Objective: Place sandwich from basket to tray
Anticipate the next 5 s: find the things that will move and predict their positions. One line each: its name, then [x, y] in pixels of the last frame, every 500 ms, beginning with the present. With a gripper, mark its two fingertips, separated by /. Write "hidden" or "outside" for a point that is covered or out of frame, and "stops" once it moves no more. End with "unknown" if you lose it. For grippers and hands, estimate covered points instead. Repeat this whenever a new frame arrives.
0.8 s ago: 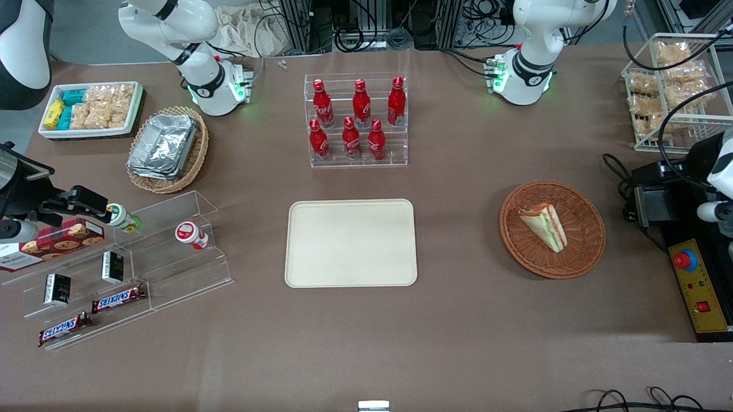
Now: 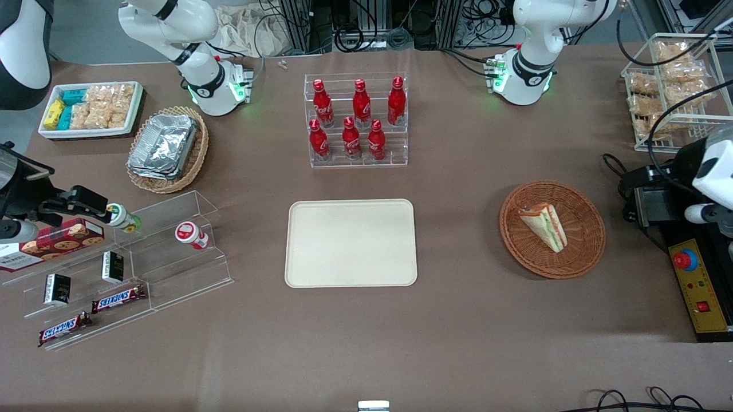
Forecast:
wrapped triangular sandwich: [545, 225] [545, 225] [545, 225] [545, 225] [546, 225] [552, 221] [557, 217] [571, 203] [537, 200] [473, 209] [419, 227]
gripper: [623, 186]/[666, 180] [576, 184]/[611, 173] [556, 202]/[583, 185] [537, 220]/[560, 201] [536, 221]/[558, 203] [539, 221]/[549, 212] [552, 210]/[557, 206] [576, 189]/[581, 186] [537, 185]/[542, 182] [469, 188]/[475, 187] [413, 208]/[417, 207]

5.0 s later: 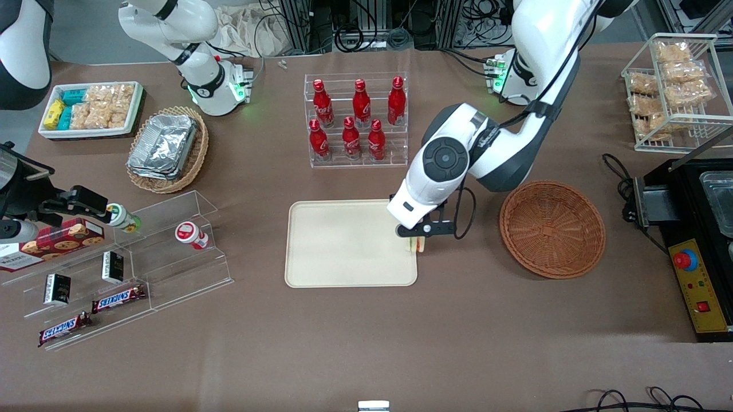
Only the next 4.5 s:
wrapped triangular sandwich: [416, 228] [404, 233] [395, 237] stops
gripper: [411, 209]/[416, 208] [398, 219]/[403, 219] [393, 225]/[400, 225] [382, 227]/[410, 226] [426, 207]/[463, 200] [507, 188]/[550, 183] [586, 175]/[633, 173] [631, 175]/[677, 167] [638, 175]/[684, 166] [643, 176]/[689, 167]

